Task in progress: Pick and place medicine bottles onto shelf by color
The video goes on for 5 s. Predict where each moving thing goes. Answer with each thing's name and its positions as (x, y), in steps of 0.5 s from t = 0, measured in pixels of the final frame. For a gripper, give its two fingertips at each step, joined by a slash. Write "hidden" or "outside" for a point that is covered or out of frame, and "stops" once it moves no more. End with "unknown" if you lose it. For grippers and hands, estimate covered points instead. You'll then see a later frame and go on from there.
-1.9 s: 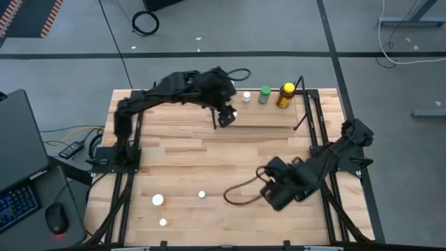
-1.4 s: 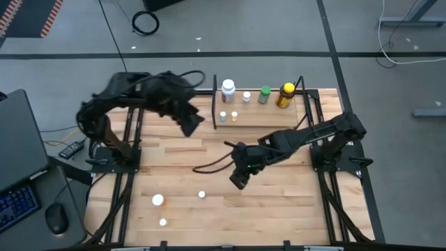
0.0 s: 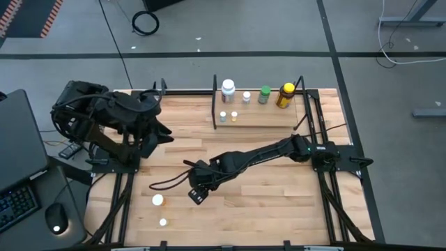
small purple bottle with white cap: hidden hidden hidden (202, 195) (202, 195) (202, 195) (202, 195) (202, 194) (203, 193) (206, 195) (207, 187)
robot's left gripper: (172, 134)/(174, 140) (175, 140)/(177, 147) (173, 156)/(175, 164) (178, 176)/(177, 184) (192, 186)/(193, 195) (195, 188)/(197, 201) (202, 189)/(204, 202) (203, 188)/(207, 198) (205, 190)/(207, 196) (212, 195)/(212, 200) (211, 196)/(209, 201)
robot's right gripper: (199, 193)/(206, 186) (199, 194)/(207, 188) (203, 197)/(213, 192) (224, 216)/(233, 209) (250, 207)/(260, 200) (253, 207)/(263, 201) (252, 198)/(261, 192) (250, 194)/(260, 188) (249, 192)/(259, 186) (246, 188)/(256, 182) (221, 192)/(226, 182)

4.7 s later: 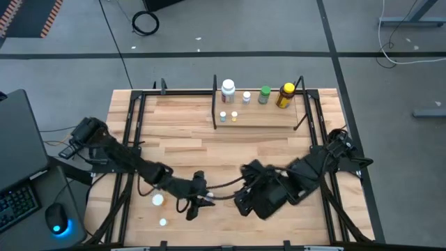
small purple bottle with white cap: (210, 197) (206, 181) (204, 168) (206, 164) (206, 164) (206, 164) (205, 166) stops
robot's left gripper: (215, 199)/(215, 205) (207, 190)/(204, 196) (209, 171)/(207, 176) stops
robot's right gripper: (235, 192)/(244, 184) (217, 186)/(222, 176) (208, 169)/(212, 160) (206, 164)/(212, 151) (203, 169)/(211, 154) (201, 169)/(208, 155) (203, 171)/(208, 160) (203, 168)/(208, 159) (203, 167)/(208, 158) (207, 170)/(210, 164) (211, 173)/(213, 168)

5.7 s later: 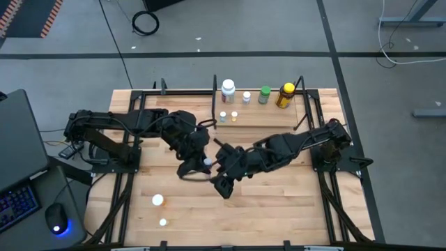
small purple bottle with white cap: (206, 167) (207, 167) (207, 167) (206, 168) (205, 168) (208, 161) (212, 152) (215, 148) (214, 142) (211, 144) (206, 151)
robot's left gripper: (211, 168)/(210, 172) (211, 168)/(210, 172) (212, 168)/(211, 173) (213, 168)/(212, 172) (213, 168)/(212, 172) (214, 165)/(213, 169) (225, 146)/(225, 148) (225, 147)/(224, 150) (224, 149)/(223, 152) (221, 154)/(220, 156) (212, 163)/(211, 165)
robot's right gripper: (211, 182)/(217, 172) (216, 178)/(224, 170) (209, 171)/(218, 165) (205, 168)/(213, 163) (210, 175)/(219, 168) (210, 174)/(219, 168) (214, 165)/(223, 158) (211, 155)/(221, 148) (210, 147)/(220, 140) (209, 155)/(218, 146) (230, 146)/(238, 137)

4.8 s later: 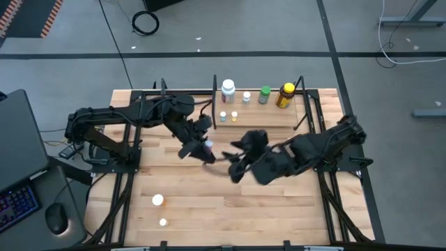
robot's left gripper: (214, 160)/(213, 163) (209, 166)/(207, 168) stops
robot's right gripper: (222, 152)/(230, 143) (229, 135)/(237, 127) (210, 141)/(217, 133) (208, 149)/(214, 141) (211, 161)/(216, 152) (223, 148)/(227, 140) (214, 162)/(221, 150) (208, 162)/(216, 151) (204, 165)/(211, 155) (204, 161)/(209, 154) (205, 161)/(208, 156)

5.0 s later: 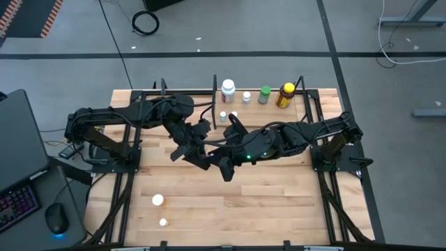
small purple bottle with white cap: (208, 156) hidden hidden hidden hidden (214, 145) hidden hidden hidden (261, 111) (258, 108)
robot's left gripper: (210, 166)/(208, 168) (210, 165)/(208, 168) (211, 165)/(209, 167) (212, 164)/(210, 166) (214, 161)/(211, 164) (215, 157)/(213, 160) (210, 146)/(209, 152) stops
robot's right gripper: (205, 161)/(208, 156) (205, 161)/(208, 157) (205, 161)/(208, 156) (206, 160)/(208, 156) (210, 155)/(213, 150) (212, 147)/(215, 143) (222, 133)/(226, 129) (251, 119)/(256, 117) (262, 111)/(267, 109) (258, 115)/(263, 113) (253, 114)/(257, 112)

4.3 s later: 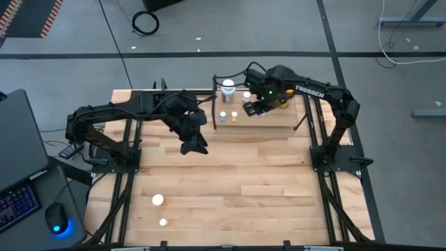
small purple bottle with white cap: (262, 112) (259, 109) (257, 106) (259, 105) (268, 106) (280, 112) hidden hidden hidden hidden hidden
robot's left gripper: (207, 146)/(207, 153) (209, 145)/(210, 152) (209, 148)/(209, 154) (209, 151)/(208, 158) (210, 142)/(210, 147) (210, 141)/(210, 147) stops
robot's right gripper: (258, 115)/(263, 113) (257, 118)/(262, 115) (252, 111)/(257, 109) (253, 107)/(258, 105) (263, 110)/(267, 107) (278, 115)/(283, 113) (284, 116)/(287, 111) (282, 115)/(283, 110) (284, 115)/(286, 110) (286, 118)/(288, 114) (289, 117)/(291, 113)

